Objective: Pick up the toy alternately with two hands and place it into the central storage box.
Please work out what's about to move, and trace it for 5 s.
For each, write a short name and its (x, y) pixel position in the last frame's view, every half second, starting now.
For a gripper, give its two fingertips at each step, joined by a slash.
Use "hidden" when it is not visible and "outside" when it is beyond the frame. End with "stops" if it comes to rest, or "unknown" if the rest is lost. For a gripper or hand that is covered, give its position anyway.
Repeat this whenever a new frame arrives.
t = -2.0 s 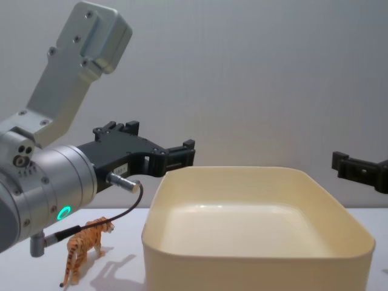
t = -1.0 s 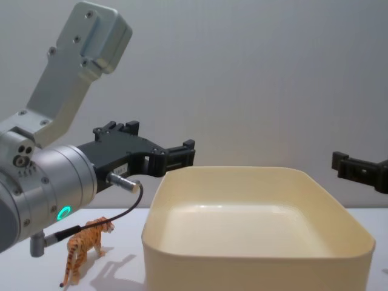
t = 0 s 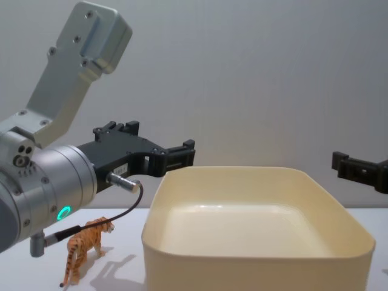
orange striped toy tiger: (86, 244) (86, 244) (86, 244) (86, 244) (86, 244) (86, 244) (86, 244) (89, 243) (90, 228) (105, 185) (137, 144)
left gripper: (134, 129)/(190, 149) (134, 129)/(190, 149) (115, 142)/(171, 161) (78, 180)/(137, 194) (48, 213)/(109, 225) (47, 232)/(107, 242) (59, 239)/(113, 249) (77, 242)/(105, 249) (84, 231)/(99, 236) (98, 190)/(113, 194) (130, 150)/(144, 153)

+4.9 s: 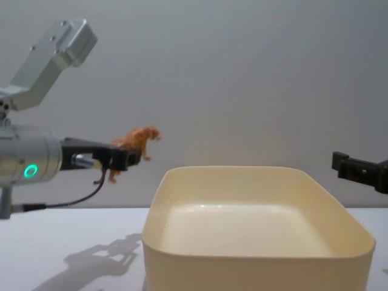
orange striped toy tiger: (130, 147) (164, 132) (190, 156) (210, 228) stops
left gripper: (124, 153)/(138, 156) (158, 138)/(170, 141) (181, 145)/(195, 149) (189, 152)/(210, 159) (189, 152)/(213, 161) (189, 153)/(215, 163) stops

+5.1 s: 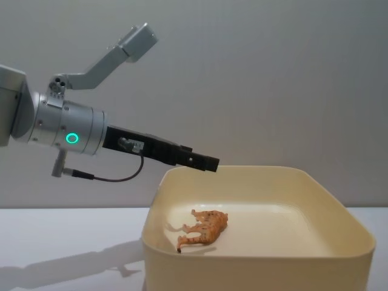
dark brown toy animal: hidden (387, 247) (386, 204) (373, 160) (333, 163) (307, 230) (305, 247) stops
right gripper: outside outside outside (355, 153)/(369, 147) (320, 154)/(338, 147) (282, 157)/(311, 145) (309, 159)/(348, 145) (363, 169)/(382, 154) outside outside outside

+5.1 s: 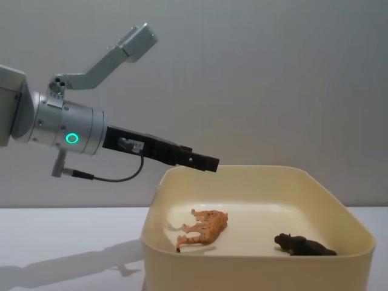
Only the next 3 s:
yellow toy animal: hidden hidden hidden (379, 176) (349, 191) (318, 206) (293, 218)

